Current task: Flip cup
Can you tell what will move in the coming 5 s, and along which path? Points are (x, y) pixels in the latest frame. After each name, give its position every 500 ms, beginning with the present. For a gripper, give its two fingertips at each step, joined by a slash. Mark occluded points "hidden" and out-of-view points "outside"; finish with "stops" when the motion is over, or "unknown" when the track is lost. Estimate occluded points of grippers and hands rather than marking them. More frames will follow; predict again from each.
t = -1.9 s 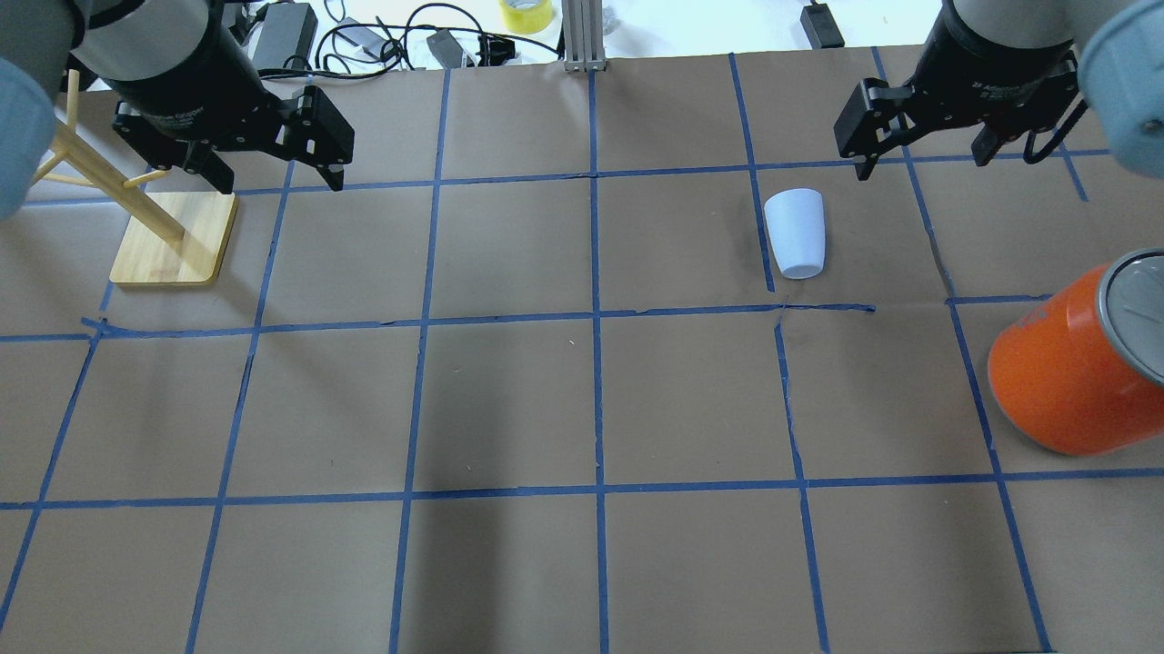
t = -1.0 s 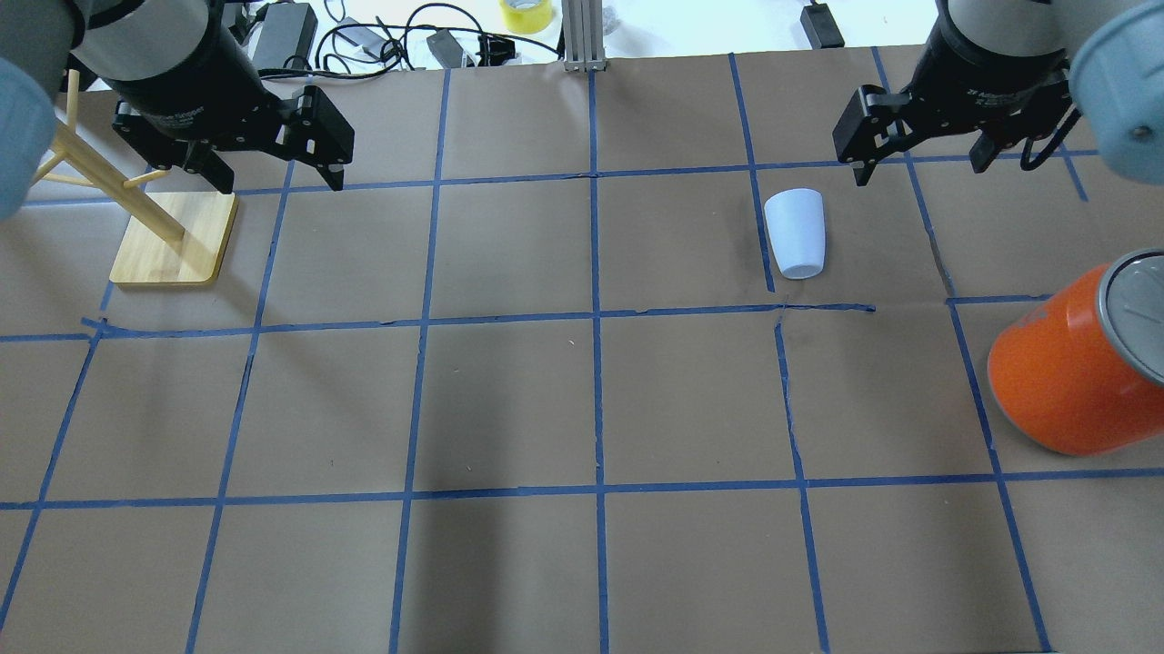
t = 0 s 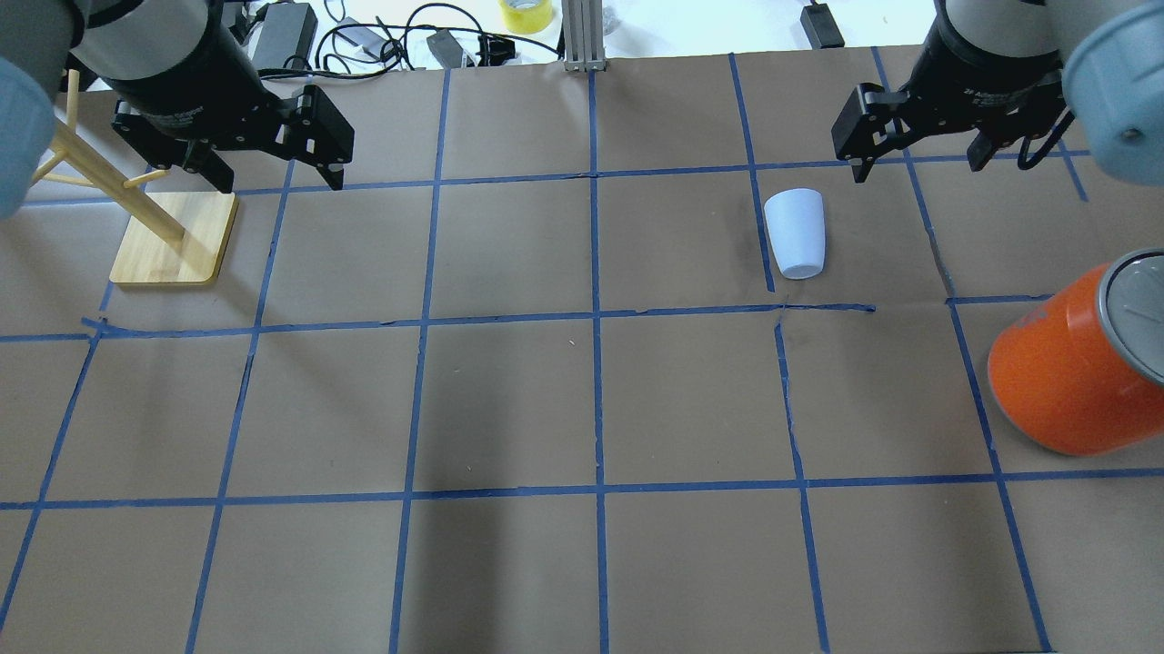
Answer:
robot's right gripper: (861, 172)/(966, 161) (843, 156)/(943, 148) (828, 150)/(919, 143) (813, 152)/(897, 145) (811, 152)/(892, 146) (806, 149)/(884, 144) (802, 149)/(879, 144) (795, 148)/(869, 143) (790, 164)/(862, 159) (784, 184)/(854, 178) (779, 189)/(848, 184)

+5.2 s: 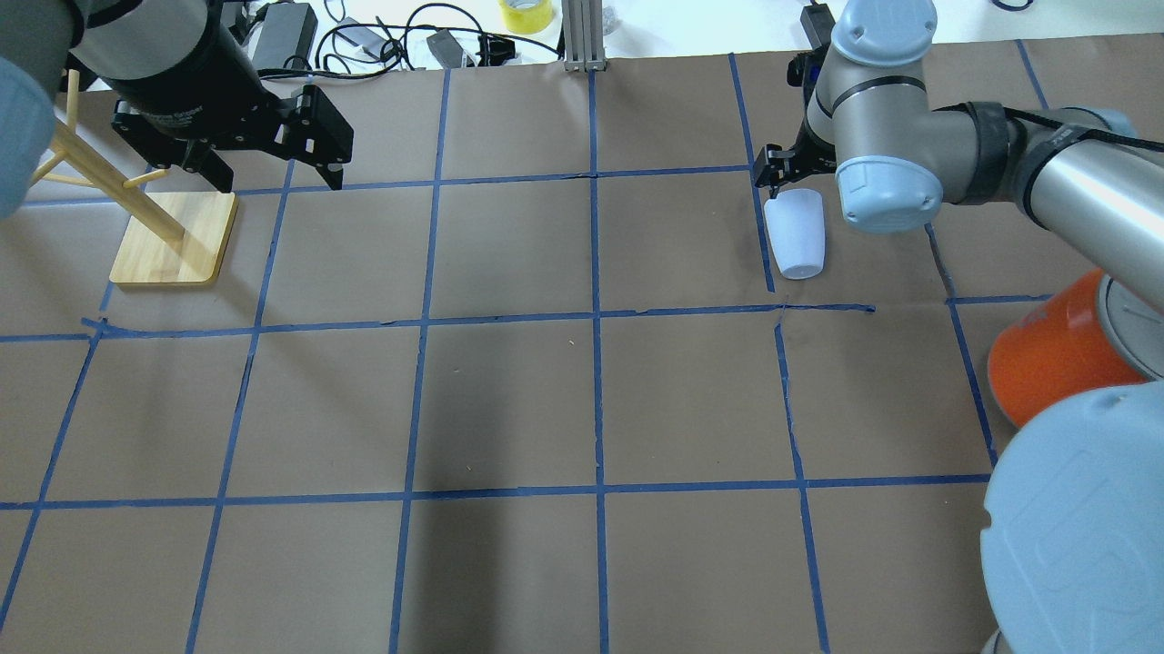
pale blue cup: (795, 233) (795, 233) (795, 233) (795, 233) (795, 233) (795, 233) (795, 233) (796, 225) (782, 216) (727, 229) (677, 249)
robot's right gripper: (777, 190)/(845, 185) (774, 205)/(840, 200) (770, 213)/(835, 208) (767, 216)/(830, 212) (765, 219)/(827, 215) (764, 223)/(825, 219) (769, 227)/(816, 224) (787, 218)/(807, 217) (771, 201)/(790, 199) (708, 217)/(726, 213) (647, 243)/(663, 234)

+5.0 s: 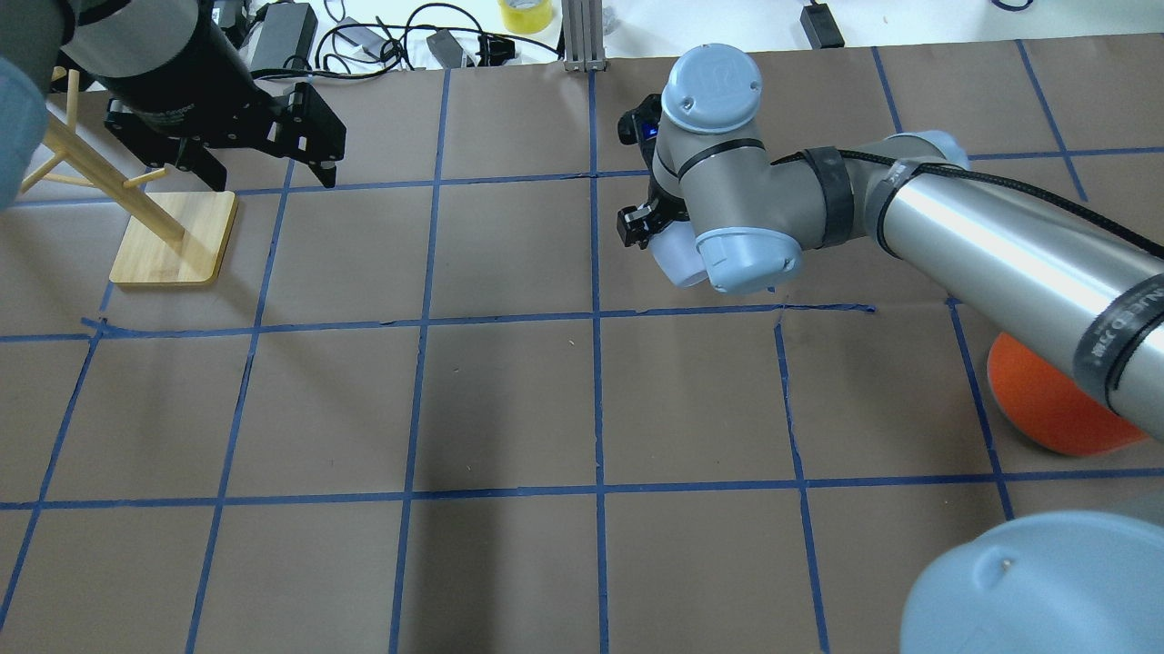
pale blue cup: (680, 247) (641, 263) (602, 279) (563, 296) (555, 299) (546, 299) (540, 305) stops
robot's left gripper: (229, 184)/(328, 179) (229, 184)/(329, 179) (229, 184)/(328, 179) (229, 184)/(329, 179) (230, 184)/(329, 179) (230, 184)/(330, 179) (231, 184)/(330, 179) (239, 188)/(337, 183) (282, 227)/(373, 223) (376, 259)/(449, 248) (442, 269)/(502, 250)
robot's right gripper: (652, 240)/(669, 232) (585, 279)/(596, 265) (560, 298)/(562, 281) (544, 309)/(543, 292) (537, 310)/(535, 293) (540, 316)/(539, 264) (595, 275)/(602, 214) (667, 231)/(686, 169) (681, 212)/(720, 158) (694, 206)/(751, 165) (716, 184)/(789, 157)

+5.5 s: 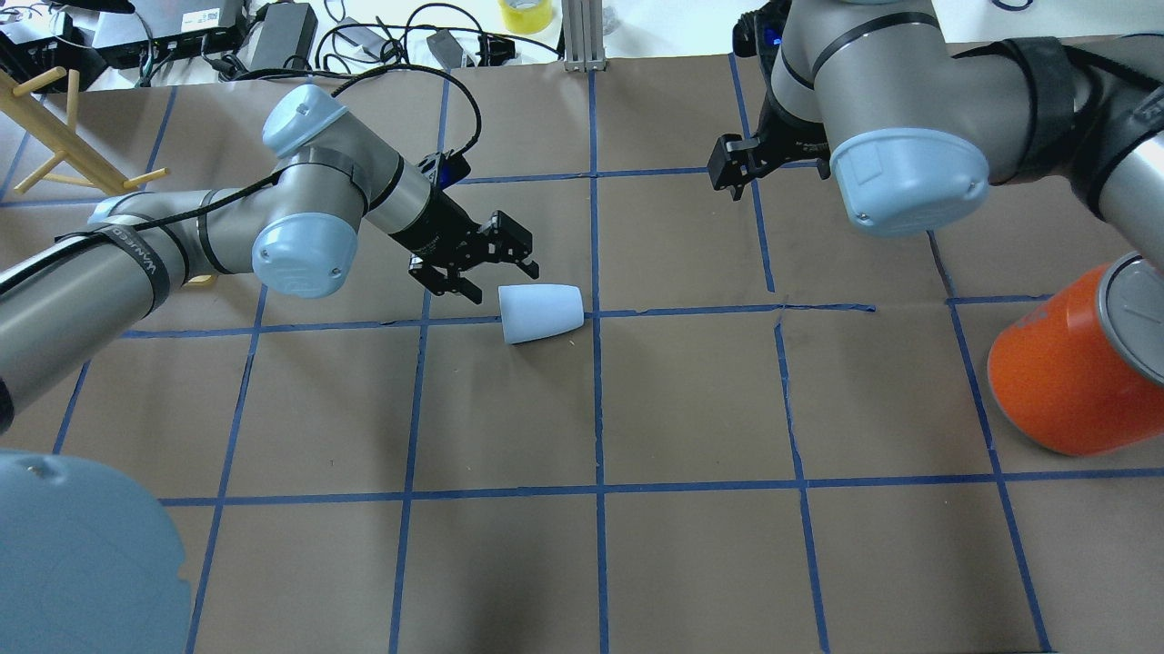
pale blue cup: (540, 311) (543, 309) (554, 296) (526, 247) (413, 217) (357, 204) (316, 191) (329, 199) (328, 219) stops
robot's left gripper: (481, 294)/(533, 271) (509, 304)/(554, 275) (546, 278)/(557, 268) (519, 214)/(522, 213) (433, 198)/(436, 197) (367, 184)/(370, 184) (334, 175)/(337, 175) (353, 182)/(355, 182) (343, 204)/(346, 203) (346, 213)/(350, 213) (321, 185)/(363, 180)
robot's right gripper: (738, 191)/(817, 172) (747, 197)/(829, 184) (786, 246)/(884, 233) (784, 247)/(882, 248) (801, 236)/(904, 243) (823, 248)/(934, 256) (828, 239)/(941, 246) (820, 184)/(933, 192) (781, 115)/(884, 121) (800, 101)/(903, 108) (806, 107)/(909, 114)

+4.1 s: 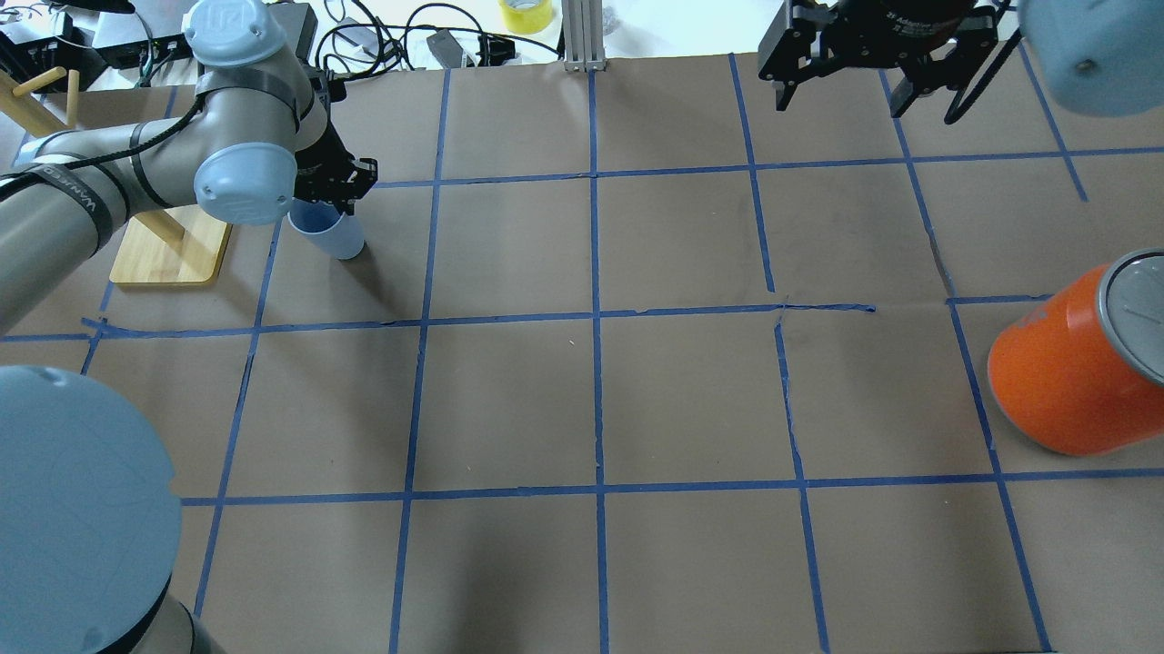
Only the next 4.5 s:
robot's left gripper: (346, 208)/(348, 208) (344, 211)/(350, 210) (311, 176)/(369, 171) (256, 137)/(344, 132) (248, 138)/(351, 133) (289, 128)/(390, 125) (317, 127)/(415, 118) (316, 143)/(413, 133) (314, 162)/(410, 154) (313, 170)/(410, 161)
robot's right gripper: (784, 103)/(887, 110) (801, 104)/(904, 111) (807, 107)/(910, 114) (805, 109)/(906, 116) stops

